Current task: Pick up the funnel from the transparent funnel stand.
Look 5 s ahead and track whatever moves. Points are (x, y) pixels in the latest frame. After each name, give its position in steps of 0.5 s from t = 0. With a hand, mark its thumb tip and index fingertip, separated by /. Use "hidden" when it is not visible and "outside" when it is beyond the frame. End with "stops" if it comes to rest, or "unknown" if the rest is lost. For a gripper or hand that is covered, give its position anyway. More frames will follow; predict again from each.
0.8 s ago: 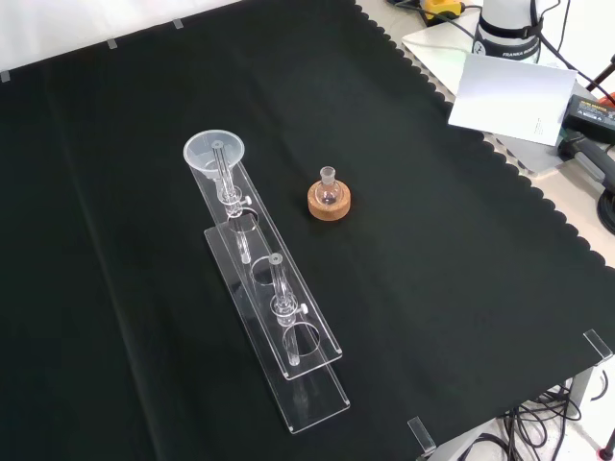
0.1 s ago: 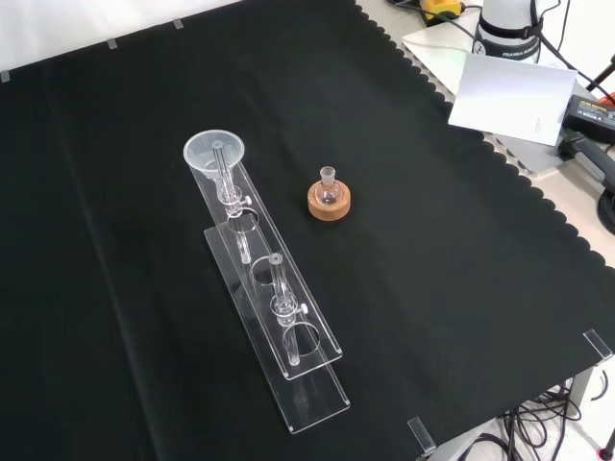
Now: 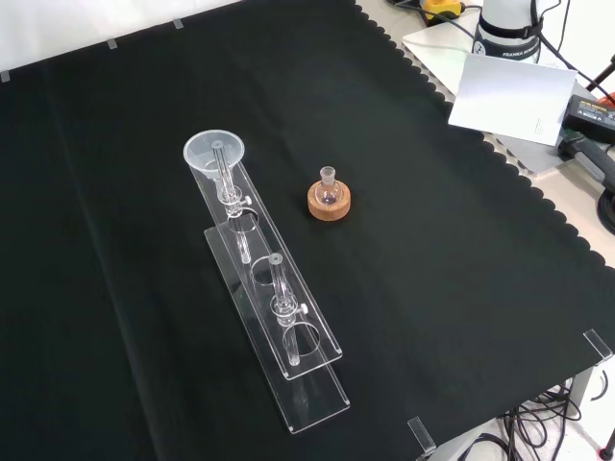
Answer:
five-fingered robot hand: outside outside outside outside (239, 86)/(166, 74) (258, 117)/(167, 102) (263, 139)/(166, 130) (266, 153)/(169, 152) (268, 158)/(171, 163) (264, 155)/(170, 161) (258, 151)/(167, 158)

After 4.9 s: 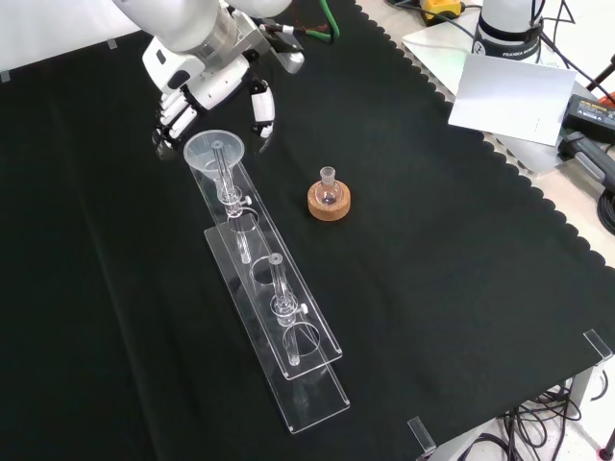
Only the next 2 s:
translucent plastic funnel: (214, 158) (214, 158) (214, 158) (219, 156) (226, 153)
five-fingered robot hand: (258, 151)/(167, 157) (258, 154)/(168, 161) (258, 158)/(168, 166) (258, 159)/(176, 167) (259, 160)/(185, 167)

